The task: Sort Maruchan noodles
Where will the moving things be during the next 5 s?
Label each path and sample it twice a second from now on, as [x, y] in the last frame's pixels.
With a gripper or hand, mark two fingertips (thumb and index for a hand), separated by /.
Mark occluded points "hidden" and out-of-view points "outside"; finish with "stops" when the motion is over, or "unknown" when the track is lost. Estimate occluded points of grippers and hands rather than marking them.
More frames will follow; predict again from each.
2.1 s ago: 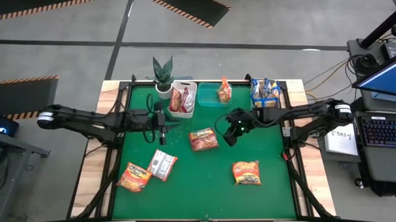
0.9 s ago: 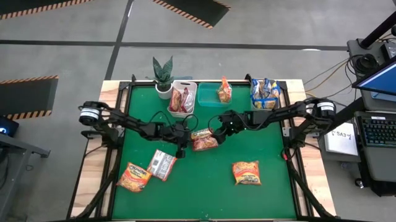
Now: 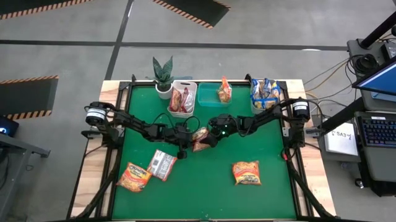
dark red noodle packet: [202, 139] [198, 136] [195, 132] [189, 121] [192, 77] [193, 73] [186, 79] [186, 84] [185, 88] stops
human hand: outside outside outside outside outside [228, 221]/[226, 211] [221, 220]/[213, 208] [220, 219]/[213, 205] [220, 221]/[215, 212] outside outside
robot's left gripper: [193, 143]/[193, 145] [191, 141]/[191, 142] [185, 132]/[185, 134] [170, 116]/[171, 118] [164, 109]/[164, 111] [162, 108]/[163, 110] [162, 108]/[163, 110] [162, 109]/[163, 110] [162, 109]/[163, 110] [166, 111]/[166, 113] [178, 135]/[178, 137]
robot's right gripper: [199, 142]/[202, 138] [200, 142]/[201, 140] [199, 138]/[199, 137] [192, 121]/[193, 120] [197, 81]/[198, 78] [198, 76]/[198, 73] [190, 81]/[190, 79] [191, 82]/[191, 79] [190, 82]/[190, 77] [194, 100]/[194, 98] [201, 120]/[201, 118]

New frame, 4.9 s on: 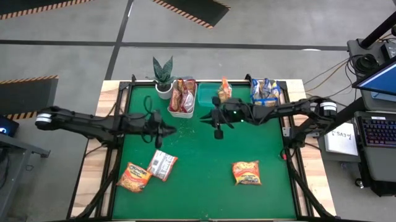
orange and white noodle packet: [162, 165] [162, 165] [162, 165] [162, 165] [162, 165] [162, 165] [161, 165] [164, 151] [167, 137] [172, 138] [177, 147]
robot's left gripper: [176, 128]/[176, 130] [169, 161]/[170, 162] [168, 165]/[169, 166] [167, 162]/[173, 167] [166, 161]/[174, 168] [166, 159]/[173, 166] [166, 159]/[173, 165] [169, 157]/[172, 160] [174, 141]/[174, 141] [177, 148]/[177, 148] [176, 149]/[176, 149]
robot's right gripper: [200, 120]/[200, 118] [206, 114]/[206, 112] [216, 108]/[216, 106] [216, 108]/[216, 107] [216, 109]/[216, 107] [216, 109]/[216, 108] [216, 109]/[216, 108] [216, 109]/[216, 108] [216, 114]/[216, 112] [225, 143]/[224, 141] [206, 132]/[204, 129]

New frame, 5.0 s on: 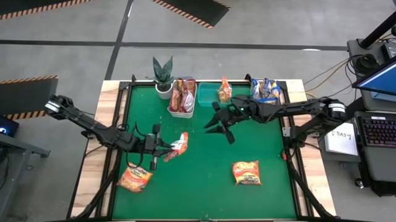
orange and white noodle packet: [177, 147] [178, 148] [179, 147] [181, 147] [184, 137] [188, 127] [191, 117] [202, 100] [209, 92] [210, 96] [211, 97]
robot's left gripper: [176, 149]/[176, 149] [178, 150]/[178, 150] [179, 149]/[179, 149] [181, 146]/[181, 146] [182, 146]/[182, 147] [179, 143]/[179, 145] [169, 130]/[170, 138] stops
robot's right gripper: [206, 132]/[204, 129] [193, 143]/[188, 135] [190, 148]/[183, 138] [188, 150]/[181, 142] [186, 148]/[184, 145] [187, 143]/[186, 141] [193, 118]/[193, 116] [211, 84]/[212, 83] [210, 93]/[210, 92] [206, 101]/[208, 96] [209, 101]/[211, 96]

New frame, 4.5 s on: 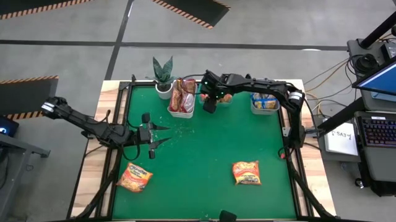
orange and yellow noodle packet: [246, 173] [246, 173] [246, 173] [241, 169] [234, 163] [222, 156] [216, 154] [210, 153] [205, 152] stops
robot's left gripper: [170, 129]/[171, 136] [170, 129]/[171, 137] [169, 134]/[170, 141] [170, 134]/[170, 141] [170, 133]/[171, 140] [170, 133]/[171, 140] [170, 133]/[171, 140] [170, 133]/[171, 140] [176, 140]/[176, 147] [182, 147]/[183, 154] [187, 150]/[188, 156]
robot's right gripper: [206, 101]/[208, 96] [209, 101]/[211, 96] [216, 139]/[216, 135] [248, 177]/[248, 177] [218, 163]/[218, 163] [234, 161]/[234, 161] [211, 156]/[211, 156] [225, 150]/[225, 150] [210, 144]/[210, 144] [211, 142]/[211, 142] [210, 137]/[210, 137]

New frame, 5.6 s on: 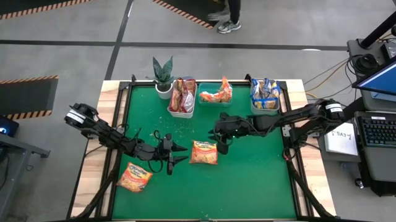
robot's left gripper: [188, 150]/[188, 156] [187, 150]/[188, 157] [187, 159]/[188, 165] [195, 165]/[195, 172] [198, 163]/[199, 170] [198, 163]/[198, 170] [198, 162]/[198, 169] [195, 160]/[195, 167] stops
robot's right gripper: [207, 137]/[208, 134] [203, 133]/[203, 130] [219, 147]/[220, 146] [222, 151]/[222, 150] [222, 151]/[223, 149] [221, 154]/[225, 149] [218, 154]/[223, 149] [215, 150]/[220, 145] [209, 151]/[213, 147] [203, 152]/[207, 148] [202, 152]/[203, 150]

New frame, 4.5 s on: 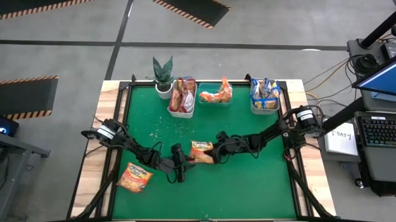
orange and yellow noodle packet: [202, 152] [201, 153] [201, 153] [201, 152] [201, 151] [201, 146] [206, 126] [212, 96] [216, 79] [217, 84] [218, 88]
robot's left gripper: [194, 161]/[195, 166] [194, 161]/[195, 165] [193, 160]/[194, 167] [184, 155]/[185, 164] [182, 152]/[182, 161] [182, 152]/[182, 161] [181, 149]/[181, 158] [176, 138]/[177, 147] [168, 123]/[171, 132] stops
robot's right gripper: [203, 152]/[207, 148] [202, 152]/[203, 150] [202, 152]/[203, 150] [201, 151]/[202, 150] [201, 149]/[201, 148] [201, 149]/[201, 148] [207, 132]/[207, 131] [217, 87]/[218, 87] [213, 79]/[214, 79] [211, 86]/[211, 85] [211, 88]/[211, 87]

